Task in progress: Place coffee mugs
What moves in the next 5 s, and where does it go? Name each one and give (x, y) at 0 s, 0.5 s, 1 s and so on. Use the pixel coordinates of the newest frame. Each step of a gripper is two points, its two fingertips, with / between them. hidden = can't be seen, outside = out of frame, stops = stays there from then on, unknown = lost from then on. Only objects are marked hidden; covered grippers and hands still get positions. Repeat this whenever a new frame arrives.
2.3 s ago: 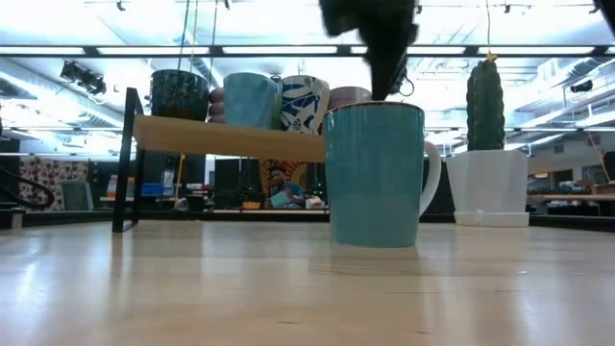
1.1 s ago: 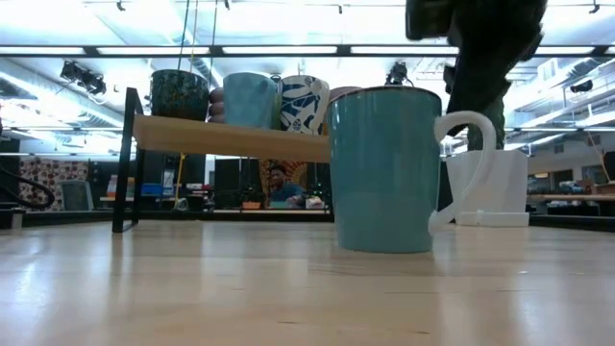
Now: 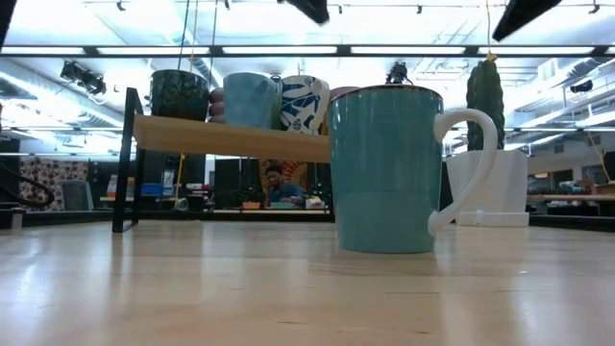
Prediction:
teal mug with white handle: (398, 168) (398, 168) (398, 168) (378, 152) (328, 110) (282, 83) (239, 67) (196, 51) (180, 60) (183, 78) (185, 83)
robot's left gripper: (325, 20)/(322, 7) (406, 9)/outside (414, 95)/(430, 81) (412, 124)/(421, 120) (369, 104)/(369, 104) outside outside outside (170, 28)/(169, 27) (173, 50)/(171, 48) (180, 57)/(174, 53)
robot's right gripper: (507, 31)/(498, 41) (499, 36)/(493, 44) (496, 34)/(491, 43) (495, 31)/(490, 41) (499, 32)/(493, 42) (503, 27)/(496, 39) (502, 24)/(495, 37) (495, 18)/(488, 31) stops

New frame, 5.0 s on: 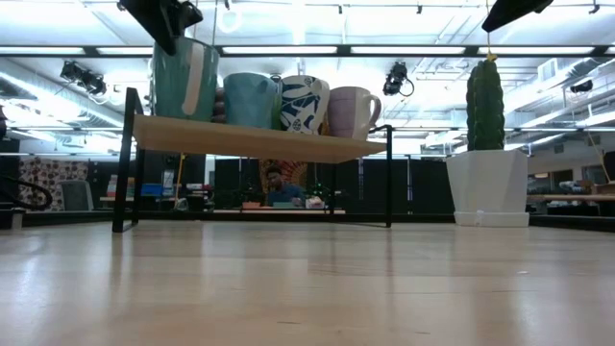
robot's left gripper: (180, 57)/(174, 53) (195, 28)/(185, 19) outside outside outside outside (141, 20)/(128, 10) (123, 17)/(113, 10) stops
robot's right gripper: (494, 16)/(486, 30) (492, 18)/(485, 30) (493, 33)/(487, 42) (478, 17)/(474, 24) (461, 56)/(461, 56) (471, 74)/(471, 74) (467, 97)/(467, 97) stops

